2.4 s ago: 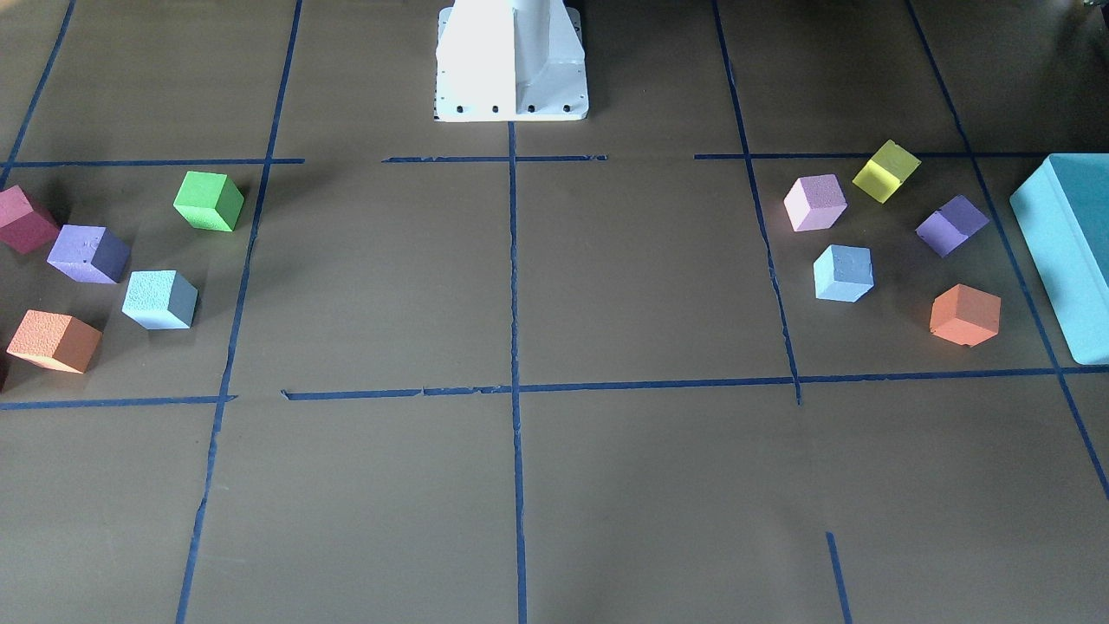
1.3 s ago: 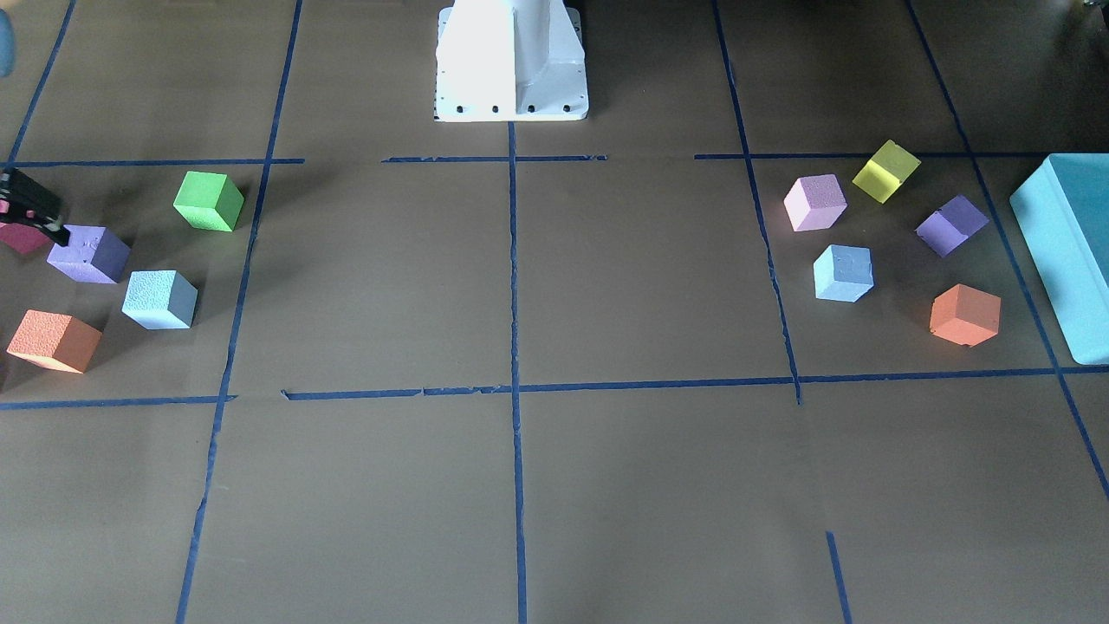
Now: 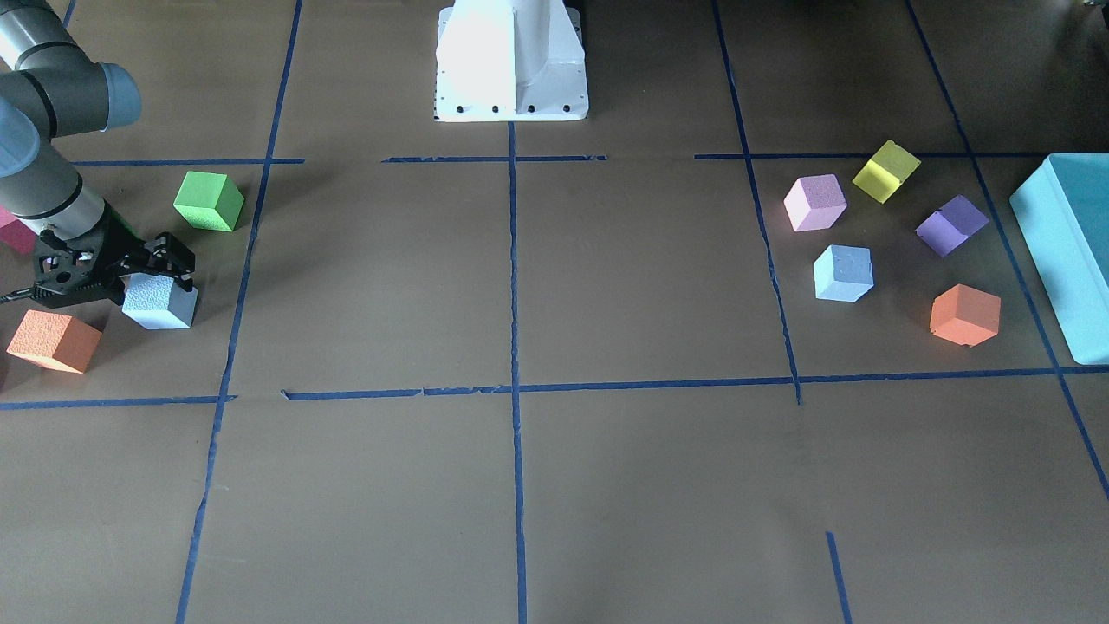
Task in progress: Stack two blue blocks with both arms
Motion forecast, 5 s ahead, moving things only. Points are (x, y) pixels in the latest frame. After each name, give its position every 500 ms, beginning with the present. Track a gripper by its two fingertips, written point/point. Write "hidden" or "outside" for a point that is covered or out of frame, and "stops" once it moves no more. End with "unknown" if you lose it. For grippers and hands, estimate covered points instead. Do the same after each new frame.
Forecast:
light blue block: (161, 300) (243, 307) (342, 307) (475, 290) (521, 285) stops
robot's left gripper: outside outside outside outside outside outside outside outside/(1079, 196) (997, 233)/(931, 217) (898, 262)/(838, 247) (885, 272)/(826, 261)
robot's right gripper: (195, 288)/(133, 301) (214, 301)/(174, 310) (390, 304)/(351, 308) (534, 284)/(496, 284) (549, 278)/(500, 278) (543, 287)/(479, 289) (329, 315)/(254, 330) (31, 250)/outside outside outside outside

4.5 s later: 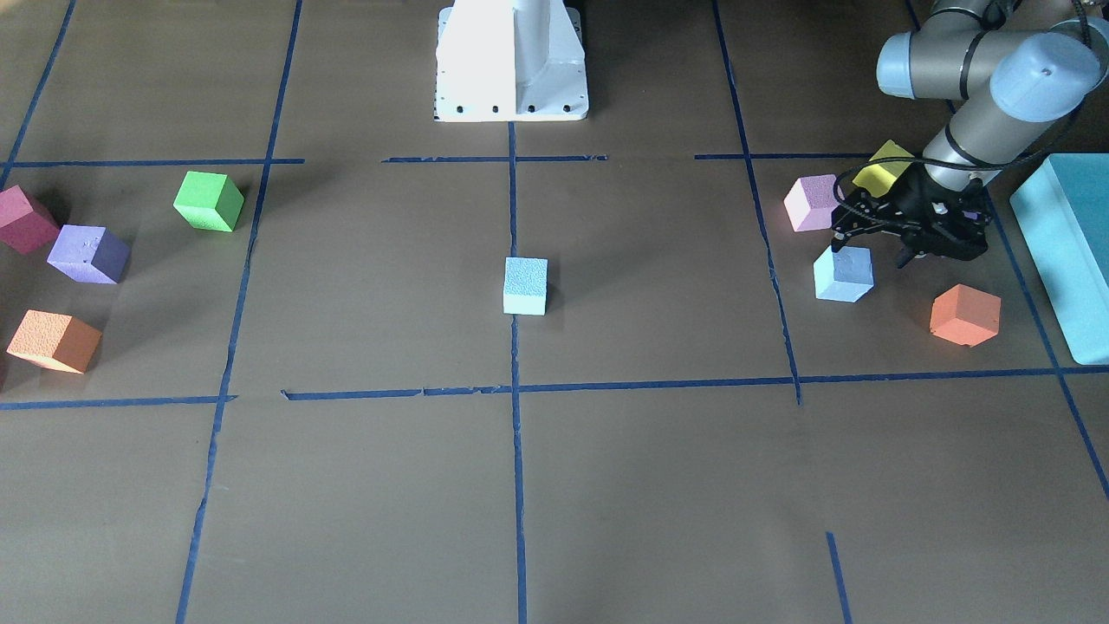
light blue block: (842, 272) (841, 273) (839, 274) (814, 276) (733, 273) (603, 257) (529, 251) (529, 257) stops
robot's left gripper: (903, 260)/(843, 245) (885, 272)/(825, 260) (880, 277)/(822, 267) (851, 282)/(816, 275) (731, 271)/(697, 266) (572, 246)/(536, 243) (549, 252)/(514, 250) (550, 258)/(515, 255) (549, 262)/(514, 260) (552, 263)/(510, 262) (562, 253)/(496, 252)

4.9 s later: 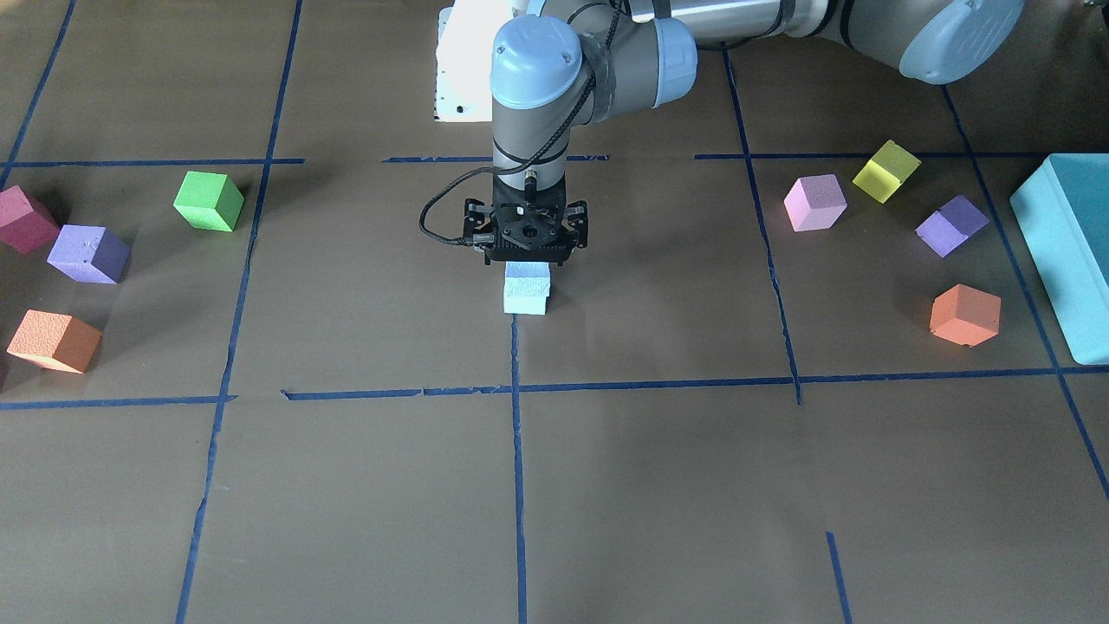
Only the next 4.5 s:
robot's left gripper: (558, 257)/(494, 255) (641, 231)/(574, 224) (920, 218)/(847, 203) outside/(1105, 175) outside outside stops

